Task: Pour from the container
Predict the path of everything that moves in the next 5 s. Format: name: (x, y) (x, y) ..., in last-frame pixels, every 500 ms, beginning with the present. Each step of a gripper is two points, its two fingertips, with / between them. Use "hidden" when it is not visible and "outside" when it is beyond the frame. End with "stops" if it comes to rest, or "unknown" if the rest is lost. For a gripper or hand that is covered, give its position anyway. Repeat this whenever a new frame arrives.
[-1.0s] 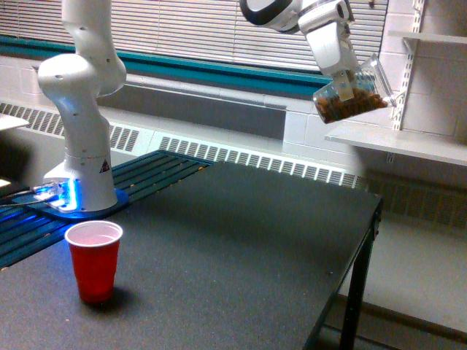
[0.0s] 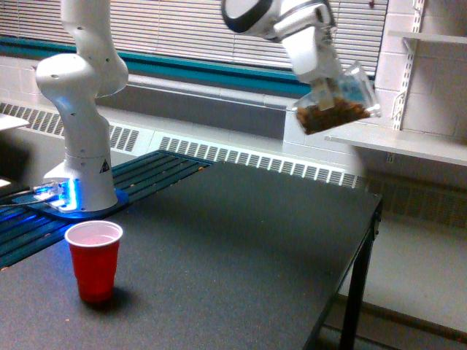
clear plastic jar: (336, 101) (245, 111) (153, 120) (78, 134) (31, 149) (22, 163) (24, 174) (28, 177) (31, 177) (32, 177) (35, 176)
pile of almonds: (331, 117) (239, 125) (148, 132) (68, 146) (20, 163) (11, 175) (18, 185) (22, 187) (27, 186) (30, 186) (34, 185)
gripper: (333, 111)/(335, 111) (253, 127)/(256, 128) (156, 131)/(160, 132) (73, 145)/(78, 147) (27, 160)/(32, 161) (14, 169)/(18, 170) (16, 178)/(20, 179) (22, 180)/(26, 181) (28, 179)/(32, 180) stops

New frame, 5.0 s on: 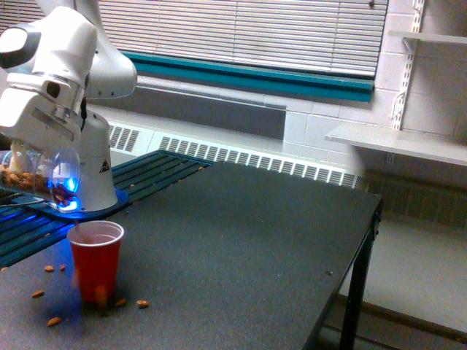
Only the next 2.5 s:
clear plastic jar: (35, 176) (42, 174) (45, 171) (41, 166) (37, 161) (35, 158)
pile of almonds: (34, 185) (41, 184) (53, 197) (69, 229) (86, 261) (96, 281)
gripper: (32, 177)/(34, 178) (41, 175)/(43, 176) (44, 173)/(46, 175) (37, 171)/(39, 172) (36, 165)/(38, 166) (26, 154)/(27, 155)

